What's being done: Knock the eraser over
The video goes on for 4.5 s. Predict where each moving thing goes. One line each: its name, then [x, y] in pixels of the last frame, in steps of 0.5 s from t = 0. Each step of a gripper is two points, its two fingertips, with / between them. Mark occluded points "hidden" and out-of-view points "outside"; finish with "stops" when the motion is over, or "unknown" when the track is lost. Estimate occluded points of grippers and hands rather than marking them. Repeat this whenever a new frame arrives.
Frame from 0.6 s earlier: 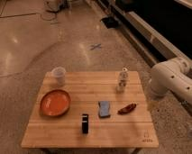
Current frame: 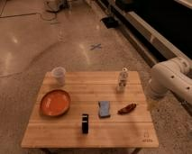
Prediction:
black eraser with printed label: [85, 124] [85, 124] [85, 124] [85, 124] [85, 124] [85, 124] [85, 124] [85, 124] [81, 124] [73, 126]
robot's right gripper: [147, 109]/[142, 91] [147, 109]/[142, 91] [147, 109]/[142, 91] [147, 109]/[142, 91] [138, 113]/[132, 95] [124, 125]/[117, 107] [112, 132]/[105, 114] [102, 135]/[94, 117] [95, 138]/[86, 120] [84, 138]/[75, 120]

